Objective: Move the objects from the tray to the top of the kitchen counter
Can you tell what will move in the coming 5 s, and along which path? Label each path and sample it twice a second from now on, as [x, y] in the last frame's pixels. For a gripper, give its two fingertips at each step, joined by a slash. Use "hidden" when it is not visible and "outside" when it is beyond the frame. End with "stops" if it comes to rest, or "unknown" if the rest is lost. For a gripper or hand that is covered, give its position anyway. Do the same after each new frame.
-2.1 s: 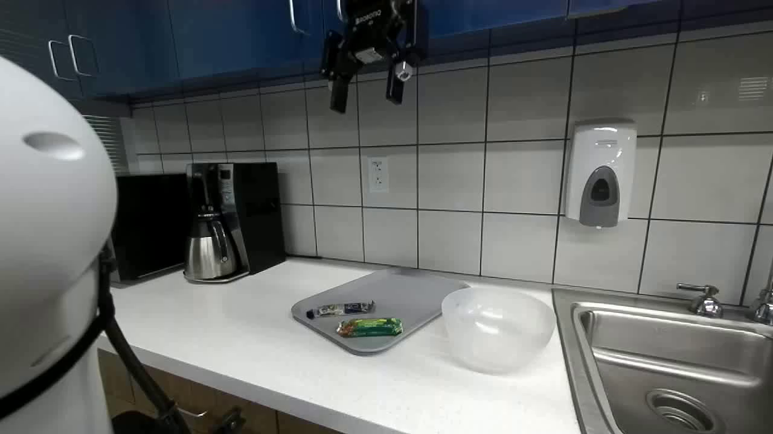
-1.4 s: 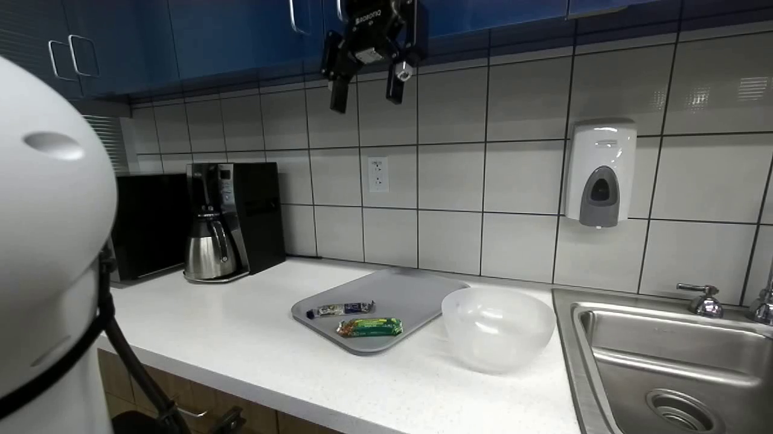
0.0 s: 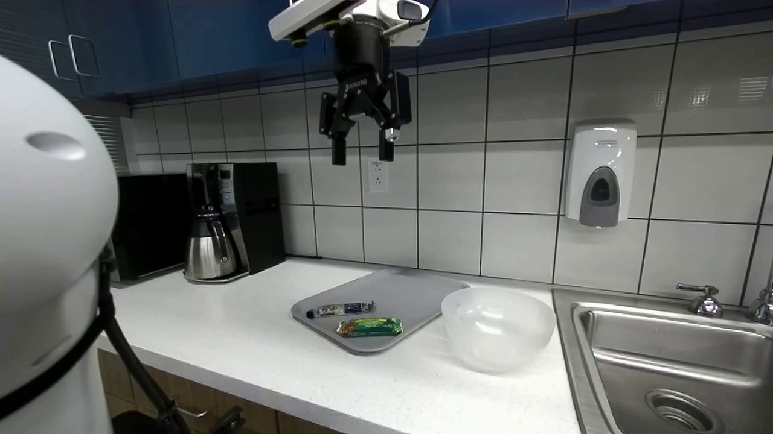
gripper: [388, 162]/[342, 166] [384, 189]/[343, 190] [377, 211]/[341, 207] [369, 233]/[337, 226] [360, 255]/[333, 245] [351, 271]/[327, 259] [343, 278]/[323, 266] [344, 289]/[325, 276] [347, 296]/[331, 284] [345, 306]/[331, 293] [345, 312]/[332, 299]

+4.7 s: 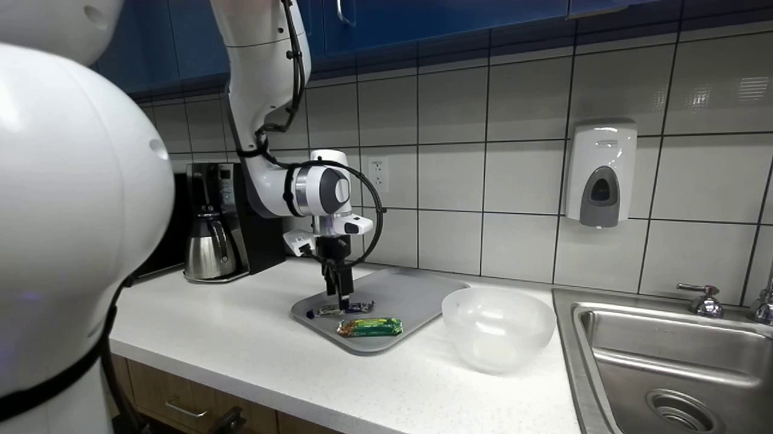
blue and silver snack bar: [341, 310] [341, 310] [340, 309] [339, 306] [337, 294] [326, 280] [307, 274] [289, 268] [275, 265] stops
gripper: [345, 308]/[331, 295] [346, 317]/[332, 304] [345, 316]/[336, 308] [342, 312]/[337, 308] [342, 296]/[337, 291] [330, 285]/[325, 281] [319, 284]/[313, 279] [296, 271]/[289, 267] [280, 268]/[273, 265] stops

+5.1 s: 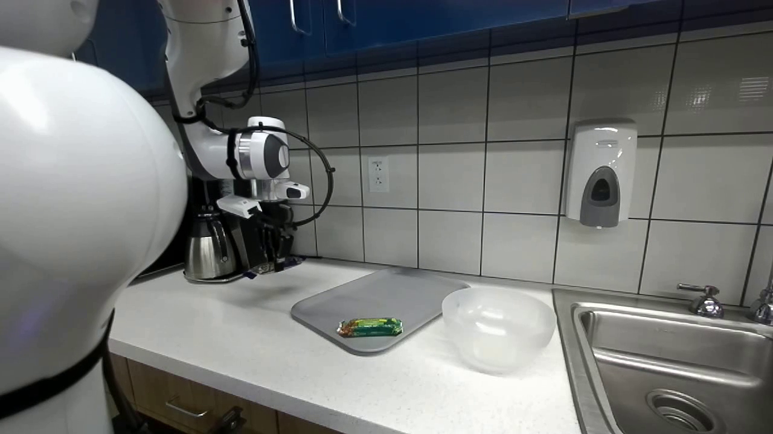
blue and silver snack bar: [274, 266] [275, 283] [276, 284] [261, 297] [249, 310] [245, 318] [244, 325] stops
gripper: [280, 270]/[273, 267] [280, 288]/[273, 285] [282, 288]/[275, 285] [266, 301]/[258, 298] [255, 314]/[247, 311] [252, 321]/[242, 317] [259, 316]/[236, 309] [266, 299]/[241, 290] [266, 298]/[241, 289] [269, 300]/[244, 291] [289, 302]/[264, 293]

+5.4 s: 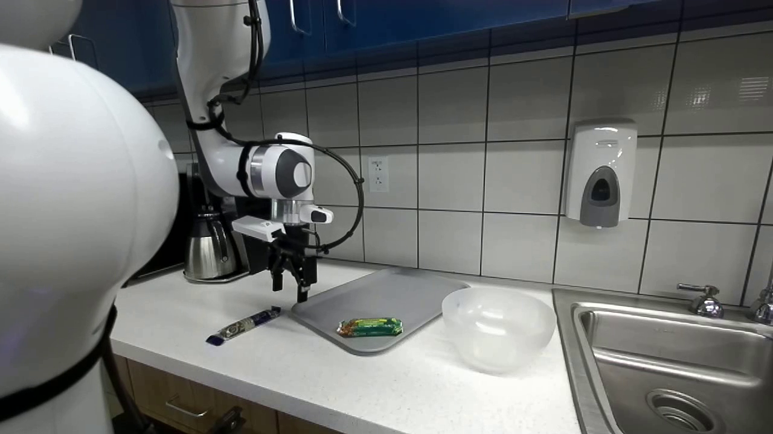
gripper: [302, 301]/[278, 291] [322, 299]/[299, 290] [339, 303]/[321, 294] [345, 310]/[335, 300] [355, 321]/[350, 310] [362, 331]/[358, 319] [369, 329]/[365, 317] [372, 329]/[368, 315] [373, 331]/[369, 316] [375, 331]/[373, 321] [376, 329]/[374, 323]

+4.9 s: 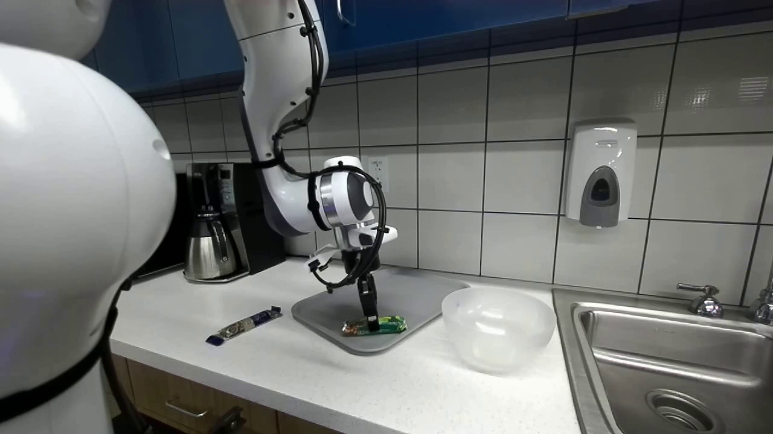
green granola bar: [374, 325] [374, 321] [373, 311] [363, 305] [340, 305] [315, 307] [298, 310] [286, 316] [277, 320] [270, 325] [268, 331]
gripper: [376, 330]/[374, 323] [375, 325]/[374, 318] [376, 315]/[374, 308] [367, 309]/[365, 302] [342, 306]/[339, 300] [318, 310]/[313, 303] [300, 312]/[294, 306] [291, 319]/[284, 313] [283, 321]/[274, 316] [275, 327]/[264, 322] [276, 332]/[265, 329]

